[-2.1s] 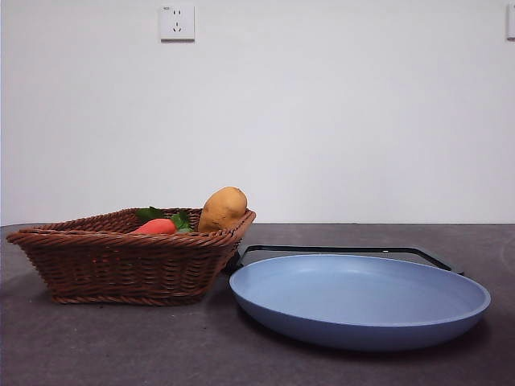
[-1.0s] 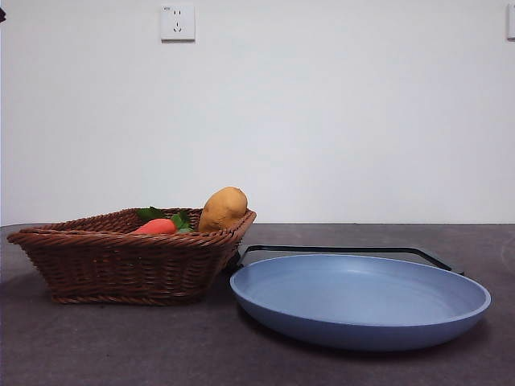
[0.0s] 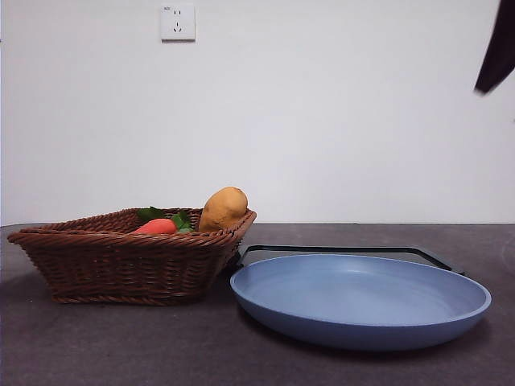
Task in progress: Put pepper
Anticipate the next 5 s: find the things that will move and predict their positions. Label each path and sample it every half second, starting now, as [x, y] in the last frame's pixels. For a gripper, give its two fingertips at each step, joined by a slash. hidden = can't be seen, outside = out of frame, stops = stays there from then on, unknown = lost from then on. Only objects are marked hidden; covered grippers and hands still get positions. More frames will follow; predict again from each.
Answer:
blue plate: [360, 301] [360, 301] [359, 301] [370, 257] [399, 141] [402, 121] [399, 123] [387, 152] [364, 190] [364, 197] [363, 189]
green pepper: hidden hidden hidden hidden hidden hidden hidden [170, 150] [293, 109] [342, 183] [353, 177]
left gripper: outside outside outside outside [134, 146]/[175, 134] [152, 251]/[184, 248] [163, 233]/[177, 230] [193, 143]/[211, 140] [311, 99]/[333, 91] [358, 164]/[382, 156] [336, 89]/[373, 65]
right gripper: [479, 92]/[513, 121] [432, 225]/[473, 242] [427, 281]/[453, 289] [450, 245]/[458, 245] [487, 125]/[494, 129] [491, 107]/[498, 112] [487, 110]/[494, 114] [472, 139]/[479, 143] [446, 184]/[453, 186] stops

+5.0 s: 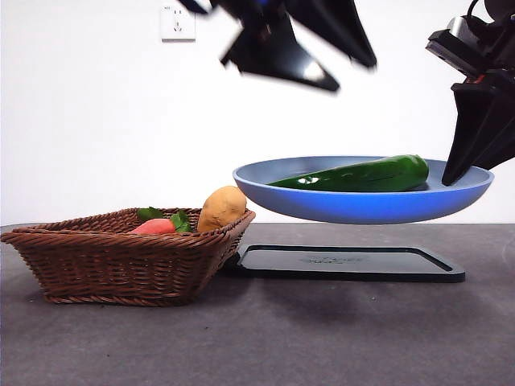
blue plate: [364, 189] [355, 189] [355, 239] [354, 248] stops
green pepper: [352, 177] [364, 182] [362, 235] [360, 243] stops
right gripper: [447, 184]/[454, 186] [426, 185]/[431, 187] [417, 236]/[423, 238] [423, 224]/[435, 229] [453, 157]/[473, 165] outside outside outside outside outside outside

